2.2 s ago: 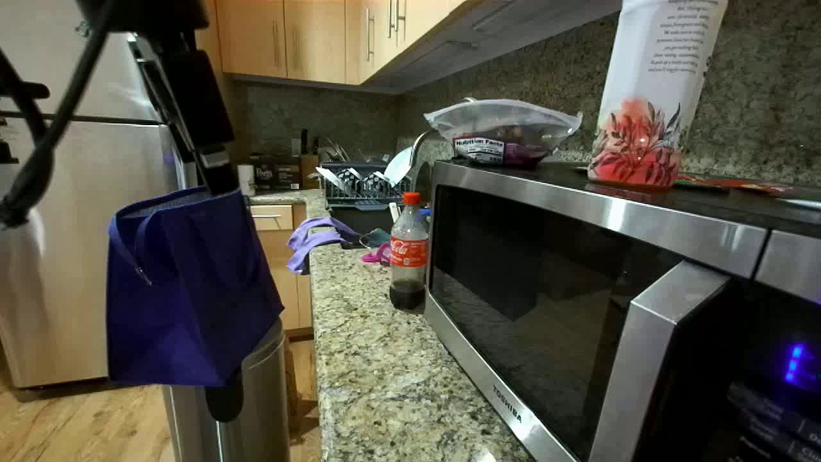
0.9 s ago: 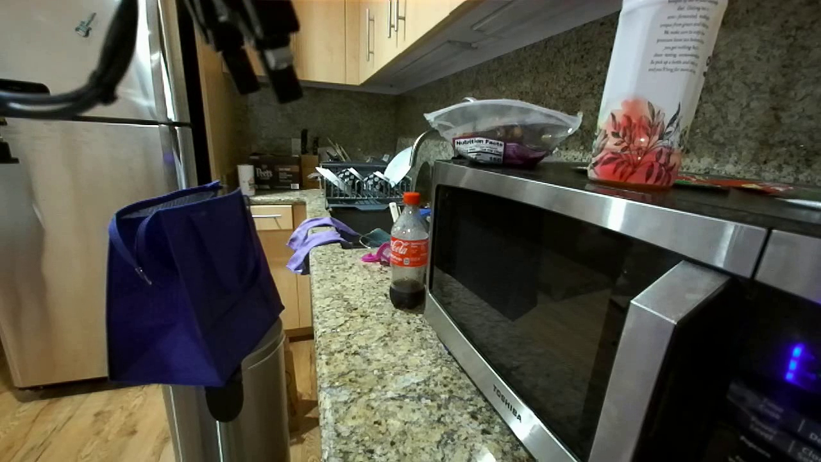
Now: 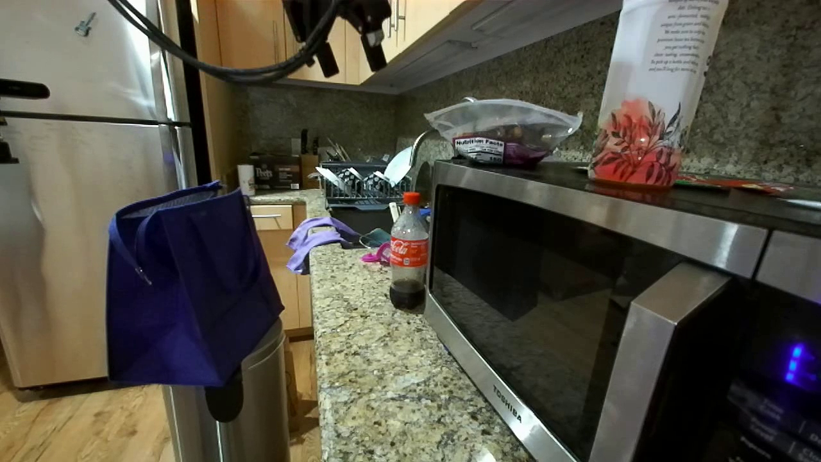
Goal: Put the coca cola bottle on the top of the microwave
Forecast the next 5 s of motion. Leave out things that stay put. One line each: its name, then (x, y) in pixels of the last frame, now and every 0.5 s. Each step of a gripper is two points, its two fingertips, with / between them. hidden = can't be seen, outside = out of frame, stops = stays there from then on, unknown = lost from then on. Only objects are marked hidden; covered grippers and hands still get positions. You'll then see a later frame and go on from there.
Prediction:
gripper: (379, 68)/(337, 75) (355, 125)/(315, 120) (396, 163)/(356, 159) (415, 169)/(374, 167) (413, 170)/(374, 167) (423, 154)/(385, 164) (399, 206)/(363, 212) (409, 270)/(373, 271) (418, 212)/(382, 217) (418, 178)/(383, 185) (421, 181)/(387, 188)

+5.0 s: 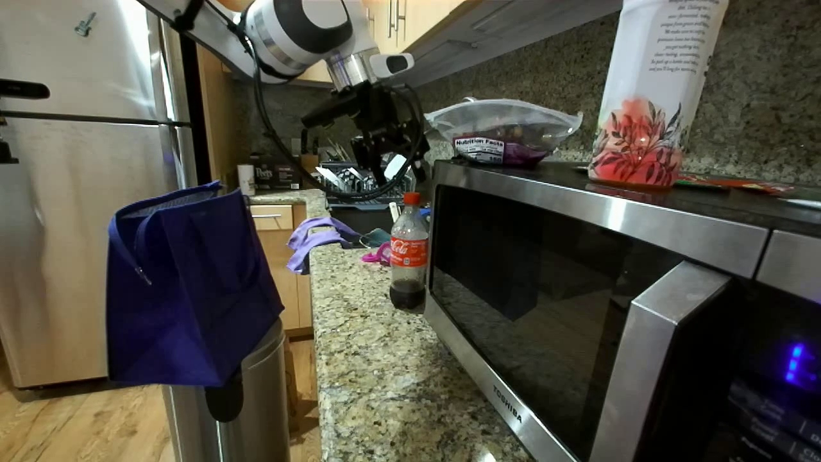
Coca-Cola bottle: (408, 253) (408, 253) (415, 253) (426, 230) (431, 159) (422, 85) (424, 29) (461, 11) (503, 5) (547, 0) (596, 0)
gripper: (421, 181)/(387, 188) (429, 194)/(400, 199) (422, 200)/(408, 202) (427, 182)/(415, 184) (431, 98)/(418, 104) (408, 6)/(394, 17) outside outside outside outside outside

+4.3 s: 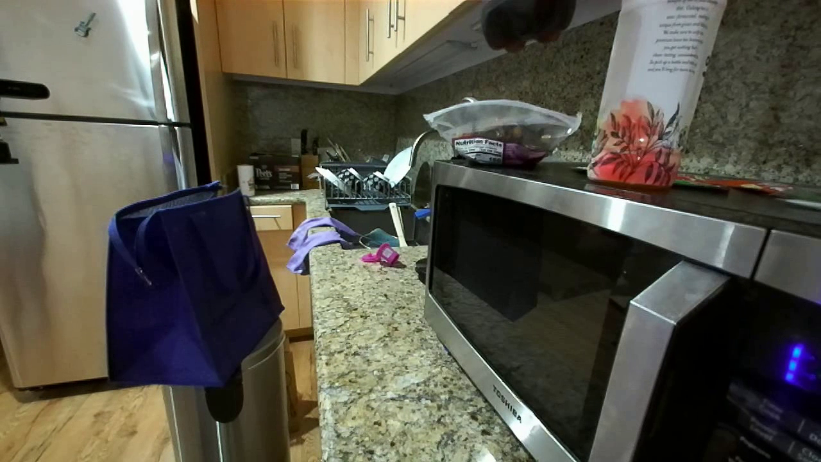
Coca-Cola bottle: (531, 0) (580, 0) (628, 0) (692, 0) (765, 0) (780, 9) (761, 24) (747, 37) (740, 46) stops

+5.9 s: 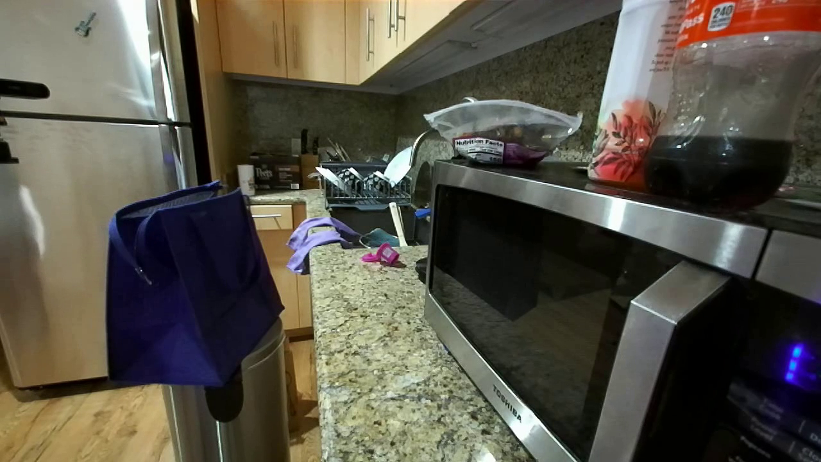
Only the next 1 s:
gripper: outside (310, 86)/(262, 143) (254, 181)/(213, 200)

